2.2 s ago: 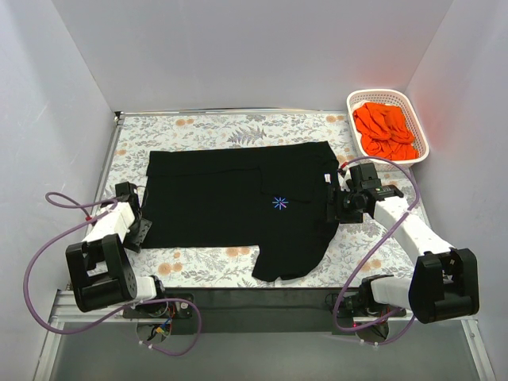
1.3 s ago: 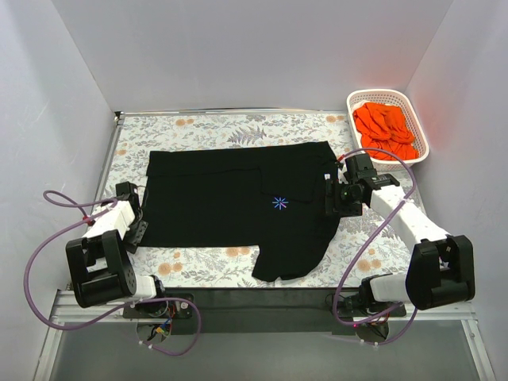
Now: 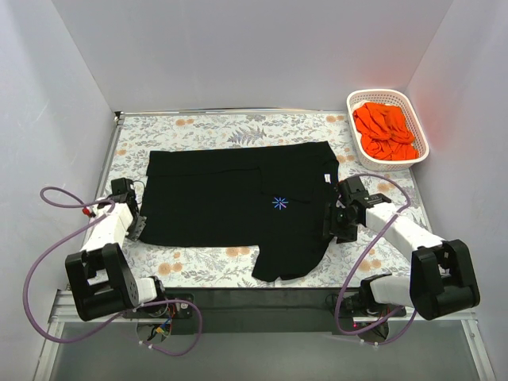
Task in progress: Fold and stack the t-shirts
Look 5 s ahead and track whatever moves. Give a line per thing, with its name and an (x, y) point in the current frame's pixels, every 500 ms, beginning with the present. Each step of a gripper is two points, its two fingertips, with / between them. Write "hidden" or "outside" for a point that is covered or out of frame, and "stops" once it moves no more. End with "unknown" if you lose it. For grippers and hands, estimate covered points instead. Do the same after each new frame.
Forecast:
black t-shirt: (248, 203) (248, 203) (248, 202) (248, 197) (248, 188) (248, 187) stops
robot's left gripper: (135, 239)/(137, 236) (134, 235)/(135, 233) (131, 231)/(132, 228) (132, 229)/(134, 226) (134, 207)/(136, 204) (140, 198)/(142, 196) (145, 192)/(146, 190) (145, 192)/(147, 190) (146, 195)/(148, 193) (141, 200)/(150, 186) (140, 200)/(153, 181)
robot's right gripper: (321, 239)/(336, 241) (323, 239)/(333, 242) (329, 239)/(330, 240) (329, 212)/(330, 212) (328, 198)/(329, 198) (329, 195)/(330, 195) (331, 197)/(332, 197) (331, 197)/(332, 197) (330, 197)/(331, 197) (325, 187)/(336, 189) (315, 203)/(329, 203)

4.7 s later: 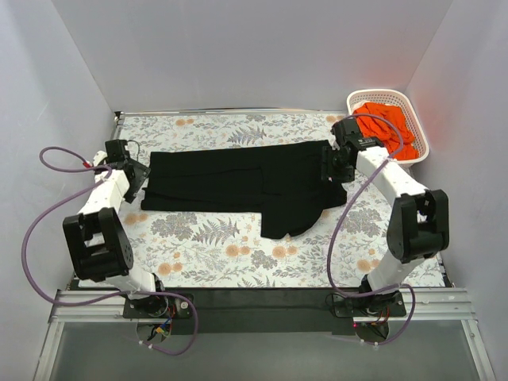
robot's left gripper: (134, 196)/(145, 178) (157, 211)/(173, 194) (161, 217)/(178, 201) (162, 217)/(179, 201) (163, 217)/(180, 201) (164, 215)/(181, 200) (165, 214)/(181, 200) (166, 209)/(182, 196) (167, 197)/(180, 186) (160, 202)/(169, 191) (152, 223)/(167, 205)
robot's right gripper: (322, 182)/(336, 182) (311, 227)/(324, 228) (302, 228)/(312, 231) (303, 228)/(308, 230) (302, 217)/(303, 218) (292, 171)/(293, 171) (293, 157)/(294, 157) (290, 156)/(299, 161) (317, 181)/(324, 184) (332, 201)/(338, 205) (338, 207)/(349, 214)

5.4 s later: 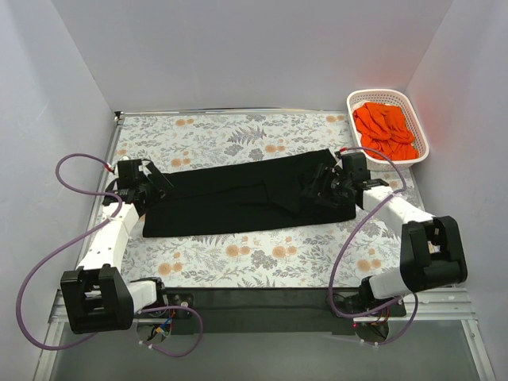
robot's left gripper: (148, 206)/(170, 188) (153, 208)/(175, 190) (156, 208)/(178, 191) (168, 207)/(190, 192) (179, 209)/(200, 194) (177, 219)/(198, 203) (175, 221)/(196, 206) stops
robot's right gripper: (302, 193)/(315, 200) (291, 199)/(304, 207) (277, 181)/(289, 188) (273, 161)/(284, 164) (297, 161)/(303, 160) (277, 169)/(285, 166) (277, 169)/(285, 167) (284, 169)/(285, 169) (291, 160)/(292, 160) (295, 158)/(297, 158) (287, 157)/(294, 157)

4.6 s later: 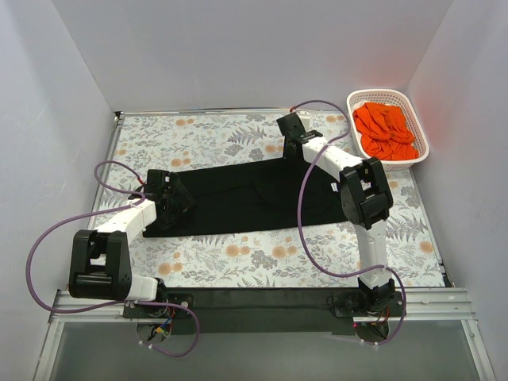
black t-shirt: (252, 197) (252, 197) (252, 197) (253, 200) (253, 202) (251, 204) (247, 208) (244, 211) (242, 213) (242, 213) (238, 212)
robot's left gripper: (174, 222)/(194, 207) (174, 222)/(194, 207) (171, 221)/(191, 205) (165, 222)/(180, 202) (162, 211)/(181, 191) (190, 181)/(212, 171) (184, 185)/(201, 172) (189, 230)/(208, 211) (217, 178)/(242, 172) (258, 152)/(276, 155) (256, 151)/(272, 152)
robot's right gripper: (294, 155)/(295, 155) (292, 161)/(301, 161) (309, 180)/(317, 181) (330, 201)/(338, 204) (334, 202)/(347, 206) (330, 216)/(338, 219) (320, 195)/(327, 199) (312, 145)/(323, 147) (307, 187)/(324, 189) (310, 214)/(327, 216) (295, 217)/(310, 218)

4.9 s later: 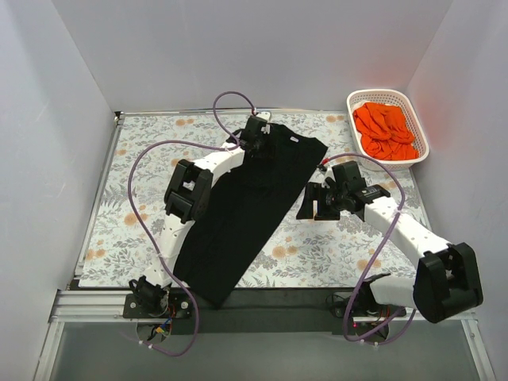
black t-shirt: (242, 213) (220, 209) (207, 207) (207, 207) (217, 204) (239, 199) (251, 198) stops
robot's left gripper: (258, 151)/(274, 153) (210, 147)/(226, 142) (175, 149)/(193, 136) (181, 146)/(200, 135) (199, 155)/(219, 147) (231, 147)/(250, 139) (223, 148)/(244, 137) (218, 232)/(243, 224) (223, 255)/(241, 248) (222, 267)/(230, 264) (215, 276)/(225, 272)
robot's right gripper: (297, 217)/(313, 218) (265, 211)/(278, 209) (238, 222)/(246, 218) (231, 230)/(239, 225) (238, 229)/(245, 223) (269, 218)/(278, 213) (280, 217)/(292, 211) (289, 260)/(295, 258) (299, 279)/(302, 278) (296, 262)/(299, 261) (295, 274)/(298, 274)

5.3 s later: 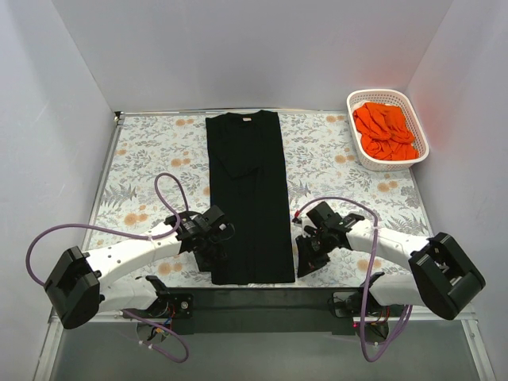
black t-shirt: (249, 199) (249, 199) (249, 199) (249, 199) (249, 199) (249, 200) (249, 195) (248, 189) (247, 183) (246, 173) (246, 167)
robot's left gripper: (215, 270)/(226, 265) (212, 278)/(222, 275) (208, 278)/(223, 273) (206, 276)/(223, 272) (207, 280)/(220, 277) (209, 281)/(220, 278) (210, 282)/(221, 279) (215, 283)/(219, 283) (216, 232)/(219, 230) (213, 186)/(215, 185) (212, 177)/(215, 175)
robot's right gripper: (297, 275)/(300, 274) (285, 269)/(288, 268) (291, 273)/(296, 272) (292, 268)/(305, 267) (290, 274)/(304, 273) (288, 275)/(298, 275) (291, 279)/(297, 279) (294, 280)/(296, 280) (284, 226)/(285, 226) (281, 181)/(282, 180) (281, 170)/(282, 170)

